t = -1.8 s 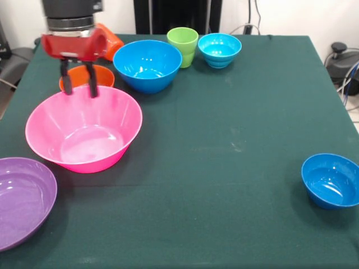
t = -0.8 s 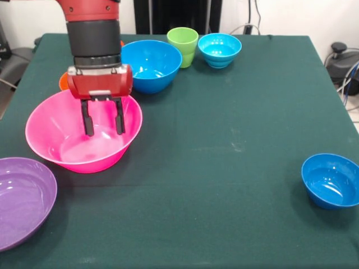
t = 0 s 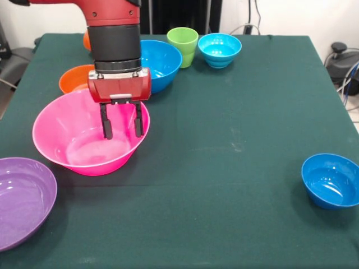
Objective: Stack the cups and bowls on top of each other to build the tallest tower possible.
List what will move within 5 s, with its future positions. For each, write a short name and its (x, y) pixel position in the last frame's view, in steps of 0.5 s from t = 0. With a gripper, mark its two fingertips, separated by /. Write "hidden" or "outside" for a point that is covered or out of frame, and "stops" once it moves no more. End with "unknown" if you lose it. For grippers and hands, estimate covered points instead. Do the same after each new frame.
large pink bowl: (91, 132) (92, 132) (92, 132) (92, 132) (92, 132) (93, 132) (102, 132) (117, 132) (126, 133) stops
gripper: (137, 136)/(115, 137) (144, 132)/(121, 133) (139, 126)/(115, 127) (86, 107)/(64, 107) (100, 125)/(77, 126) (126, 135)/(105, 137) (144, 136)/(123, 138) (165, 128)/(144, 130) (171, 118)/(151, 119) (169, 113)/(148, 113) (141, 116)/(121, 115)

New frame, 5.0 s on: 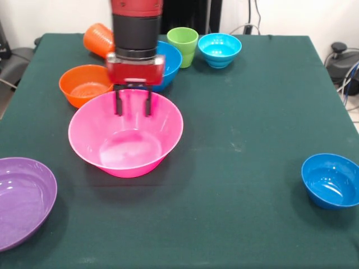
large pink bowl: (126, 133) (108, 124) (141, 131) (156, 131) (142, 129) (139, 128) (138, 127) (135, 127) (116, 122) stops
gripper: (146, 115)/(125, 115) (119, 128)/(100, 127) (141, 139)/(121, 137) (154, 142)/(134, 141) (136, 137)/(116, 134) (133, 133)/(113, 129) (133, 129)/(114, 124) (125, 122)/(105, 116) (99, 112)/(79, 105) (94, 113)/(74, 107) (96, 115)/(75, 110)

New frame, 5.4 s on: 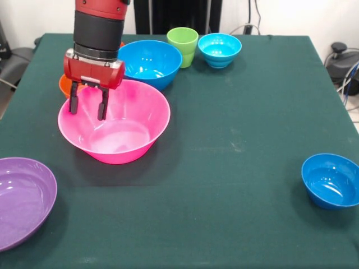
large pink bowl: (114, 122) (114, 122) (114, 122) (114, 122) (114, 122) (97, 117) (69, 117) (48, 120) (40, 121) stops
small orange bowl: (87, 86) (87, 86) (87, 86) (87, 86) (87, 86) (87, 83) (88, 77) stops
gripper: (100, 119)/(80, 114) (102, 119)/(82, 115) (126, 112)/(106, 107) (159, 111)/(140, 105) (116, 95)/(95, 85) (78, 107)/(58, 100) (92, 101)/(74, 95) (145, 102)/(126, 96) (129, 98)/(110, 92) (89, 76)/(68, 66) (66, 39)/(45, 27)

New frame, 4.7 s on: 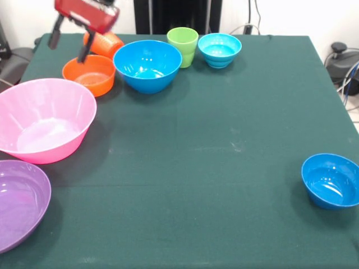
gripper: (78, 60)/(57, 49) (63, 36)/(42, 25) (39, 29)/(20, 24) (41, 29)/(19, 26) (59, 39)/(36, 39) (84, 81)/(62, 81) (106, 92)/(84, 94) (121, 94)/(99, 97) (122, 92)/(99, 94) (120, 90)/(97, 92) (118, 90)/(95, 92)

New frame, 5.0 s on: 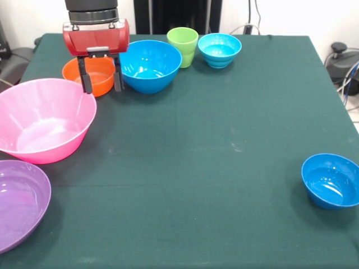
gripper: (118, 90)/(95, 92) (116, 93)/(94, 95) (114, 103)/(92, 105) (114, 108)/(92, 109) (119, 108)/(97, 110) (123, 109)/(100, 111) (108, 118)/(85, 120) (98, 127)/(73, 129) (91, 125)/(64, 127) (89, 119)/(61, 121) (81, 93)/(53, 95)

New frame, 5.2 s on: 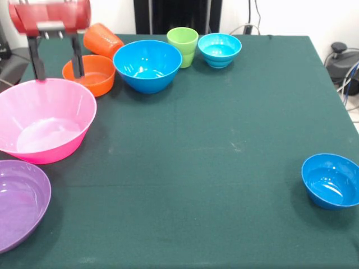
gripper: (73, 62)/(46, 64) (62, 29)/(35, 30) (74, 52)/(47, 54) (85, 63)/(60, 66) (98, 71)/(75, 75) (109, 77)/(86, 82) (105, 81)/(83, 87) (87, 79)/(62, 82) (67, 77)/(39, 77) (69, 103)/(41, 104) (81, 114)/(54, 116)

